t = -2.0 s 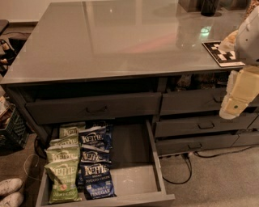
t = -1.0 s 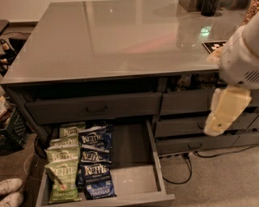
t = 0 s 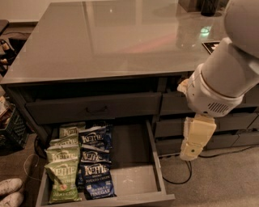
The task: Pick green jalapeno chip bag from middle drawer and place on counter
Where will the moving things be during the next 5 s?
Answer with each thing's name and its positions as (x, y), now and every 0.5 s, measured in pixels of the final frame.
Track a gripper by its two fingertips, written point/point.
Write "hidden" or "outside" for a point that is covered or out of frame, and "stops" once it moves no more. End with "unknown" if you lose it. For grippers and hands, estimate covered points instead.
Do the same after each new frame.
robot gripper with yellow fingers: (187, 158)/(179, 88) (173, 163)/(167, 99) (159, 167)/(154, 110) (144, 174)/(141, 121) (128, 184)/(127, 129) (115, 191)/(115, 136) (107, 194)/(110, 138) (92, 190)/(94, 142) (83, 192)/(86, 147) (77, 196)/(81, 152) (75, 198)/(79, 155)

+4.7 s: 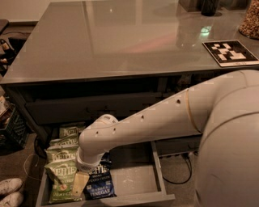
robot gripper with yellow fingers: (75, 196)/(80, 153) (74, 198)/(79, 156) (70, 199)/(76, 158) (67, 198)/(74, 160) (67, 195)/(74, 158) (68, 192)/(75, 156) (68, 190)/(74, 156) (67, 190)/(73, 158) (65, 191)/(71, 161) (63, 191)/(68, 164) (62, 192)/(68, 163)

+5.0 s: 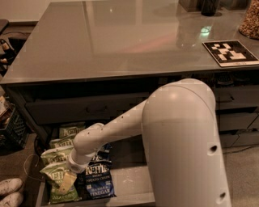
green jalapeno chip bag: (60, 168) (62, 166) (63, 166) (63, 166) (63, 166) (63, 166) (63, 166) (62, 167) (60, 169) (58, 172) (56, 172)
robot gripper with yellow fingers: (62, 192)/(68, 163) (60, 195)/(68, 161) (58, 197)/(67, 160) (57, 201)/(66, 162) (58, 201)/(68, 163) (60, 199)/(69, 164) (59, 200)/(70, 165) (58, 199)/(68, 168) (61, 193)/(66, 175) (66, 187)/(67, 182) (65, 186)/(65, 183)

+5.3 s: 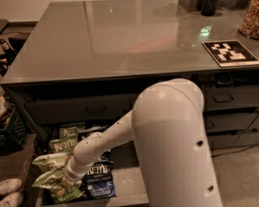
green jalapeno chip bag: (59, 184) (56, 184) (56, 184) (56, 182) (57, 180) (57, 180) (57, 180) (61, 181) (65, 182) stops
green jalapeno chip bag: (55, 172) (52, 171) (51, 170) (52, 168) (51, 164) (51, 164) (51, 164) (60, 165) (69, 166) stops
robot gripper with yellow fingers: (64, 186)/(64, 183) (61, 186)/(61, 182) (60, 185)/(61, 182) (61, 183)/(61, 180) (60, 179)/(61, 175) (60, 179)/(61, 175) (60, 179)/(61, 175) (57, 187)/(63, 167) (54, 194)/(66, 158) (57, 190)/(64, 165) (54, 194)/(66, 159)

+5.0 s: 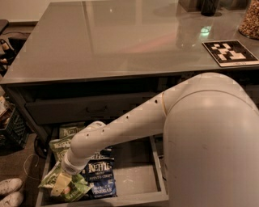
robot gripper with yellow fingers: (54, 194)/(66, 159) (56, 197)/(68, 159) (59, 198)/(70, 161) (63, 192)/(69, 172) (67, 187)/(69, 179) (68, 184)/(69, 181) (68, 185)/(69, 181) (68, 185)/(69, 181) (63, 191)/(69, 172) (59, 196)/(70, 165) (62, 193)/(68, 169)

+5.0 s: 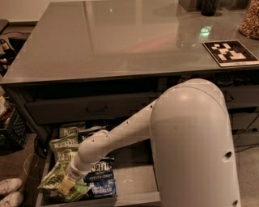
green jalapeno chip bag: (65, 182) (65, 182) (65, 183) (64, 183) (64, 183) (66, 182) (64, 181) (62, 182) (59, 182) (57, 177) (56, 167)
robot gripper with yellow fingers: (62, 193)/(68, 169) (62, 193)/(69, 170) (64, 194)/(71, 171) (65, 194)/(72, 172) (65, 194)/(72, 173) (69, 188)/(72, 179) (69, 186)/(70, 182) (67, 187)/(69, 183) (64, 188)/(66, 184) (63, 182)/(64, 178) (62, 171)/(64, 167)

